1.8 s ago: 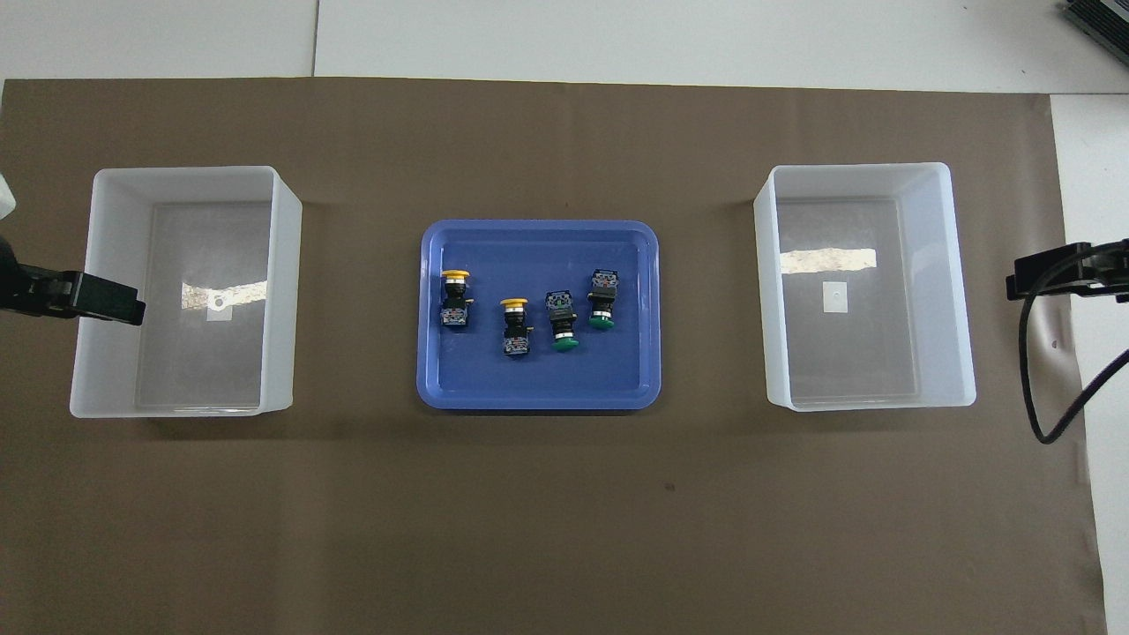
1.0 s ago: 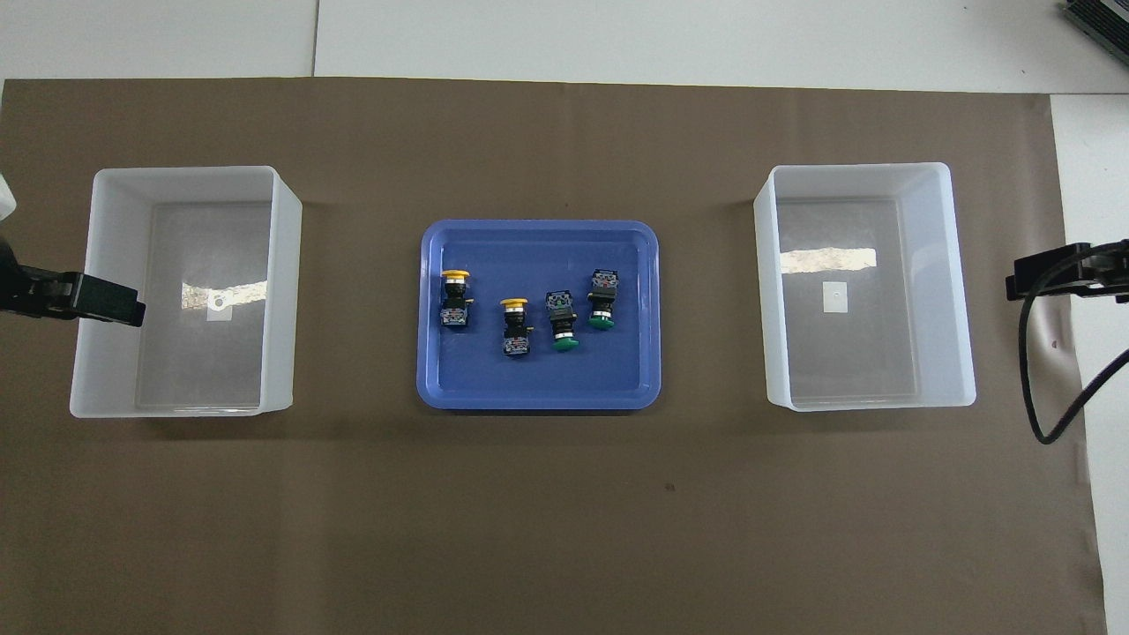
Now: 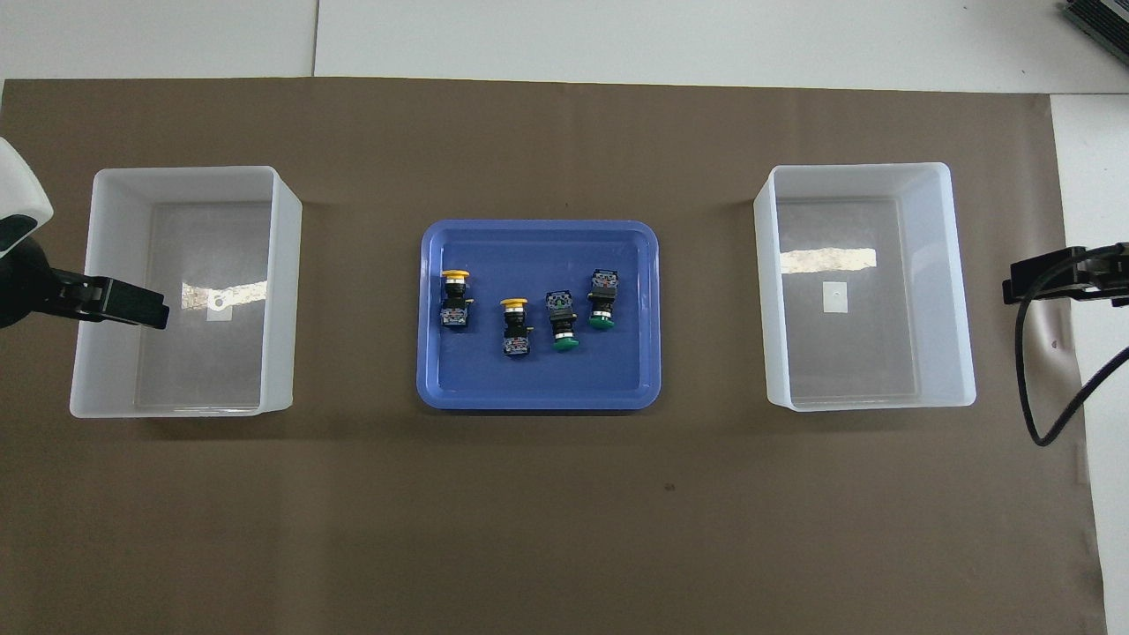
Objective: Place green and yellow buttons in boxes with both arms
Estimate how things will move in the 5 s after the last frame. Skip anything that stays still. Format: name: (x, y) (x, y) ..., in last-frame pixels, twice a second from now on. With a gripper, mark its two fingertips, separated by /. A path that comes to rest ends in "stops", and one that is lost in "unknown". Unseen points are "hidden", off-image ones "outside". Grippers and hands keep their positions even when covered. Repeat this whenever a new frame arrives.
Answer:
yellow push button: (455, 298) (455, 298) (455, 298) (455, 298) (455, 298) hidden hidden hidden (245, 210) (213, 207) (213, 226)
green push button: (603, 300) (603, 300) (603, 300) (603, 300) (603, 300) (603, 300) (603, 300) (603, 300) (606, 300) (607, 294) (776, 234)
robot's left gripper: (239, 309)/(152, 296) (384, 316)/(309, 308) (429, 304)/(360, 300) (464, 305)/(404, 304) (476, 308)/(429, 310) (481, 308)/(437, 310) (468, 300)/(442, 302) (402, 267)/(373, 270) (280, 229)/(250, 229) (195, 232)/(164, 229) (235, 246)/(208, 243)
robot's right gripper: (1089, 291)/(989, 291) (1025, 282)/(932, 282) (930, 269)/(846, 271) (833, 256)/(757, 255) (734, 263)/(666, 257) (674, 270)/(609, 266) (636, 288)/(575, 285) (627, 292)/(584, 290) (617, 293)/(590, 291) (677, 245)/(646, 240) (879, 220)/(848, 223)

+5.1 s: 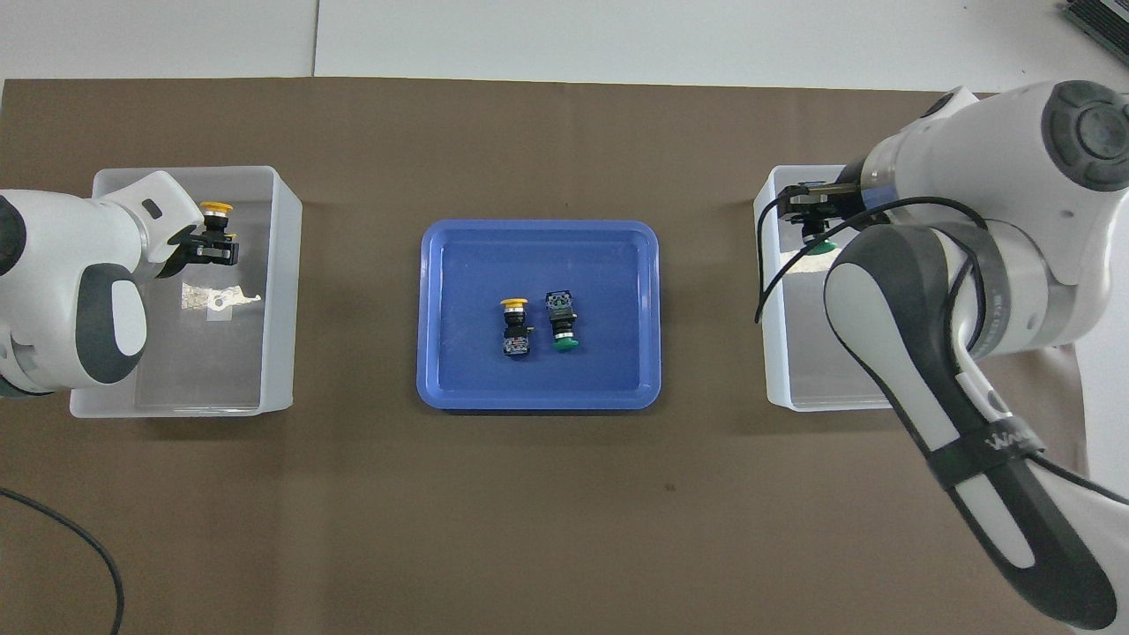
yellow push button: (515, 326) (515, 326) (515, 326) (515, 326) (515, 326) hidden hidden hidden hidden (254, 237) (144, 226)
green push button: (817, 220) (888, 255) (872, 263) (865, 264) (864, 265) (864, 265) (864, 265) hidden hidden (864, 265) (864, 265)
robot's left gripper: (237, 245)/(210, 242) (243, 234)/(193, 227) (226, 226)/(157, 217) (352, 251)/(284, 247) (481, 295)/(420, 297) (541, 322)/(486, 326) (531, 330)/(499, 332) (510, 303)/(482, 306) (366, 251)/(335, 258) (211, 226)/(178, 226) (151, 233)/(117, 230)
robot's right gripper: (899, 228)/(868, 232) (892, 254)/(864, 258) (878, 255)/(851, 258) (875, 255)/(845, 259) (911, 239)/(848, 247) (962, 241)/(891, 249) (909, 257)/(832, 257) (764, 275)/(691, 273) (630, 292)/(565, 289) (594, 310)/(533, 318) (595, 311)/(537, 320)

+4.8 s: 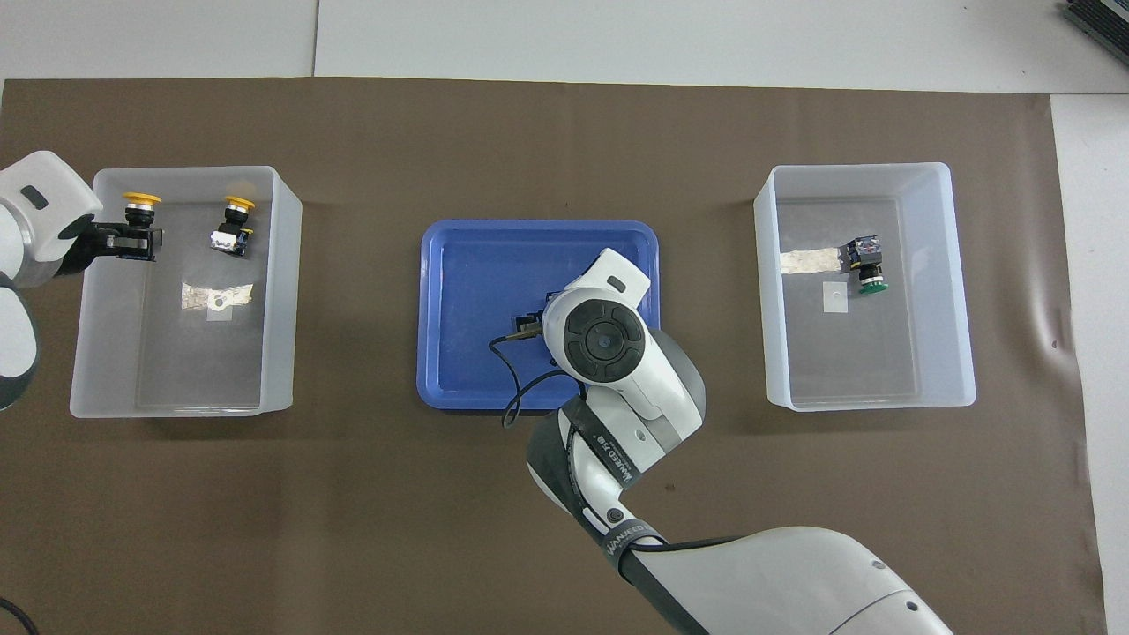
yellow push button: (139, 226) (151, 226) (175, 225) (190, 227) stops
green push button: hidden hidden (617, 272) (752, 249) (852, 244) (855, 273) (829, 308) stops
robot's left gripper: (150, 233)/(116, 230) (174, 237)/(143, 233) (189, 228)/(159, 225) (200, 220)/(139, 213) (187, 222)/(113, 212) (229, 269)/(147, 260) (183, 275)/(88, 265) (167, 248)/(68, 238) (152, 273)/(56, 267) (136, 314)/(36, 309) (132, 306)/(32, 301)
robot's right gripper: (596, 310)/(536, 319) (583, 312)/(545, 317) (591, 292)/(563, 295) (767, 230)/(734, 231) (875, 256)/(844, 260) (855, 294)/(827, 297) (862, 297)/(813, 303) (883, 266)/(817, 270) (973, 259)/(890, 251) (1113, 284)/(1020, 264) outside/(1031, 272)

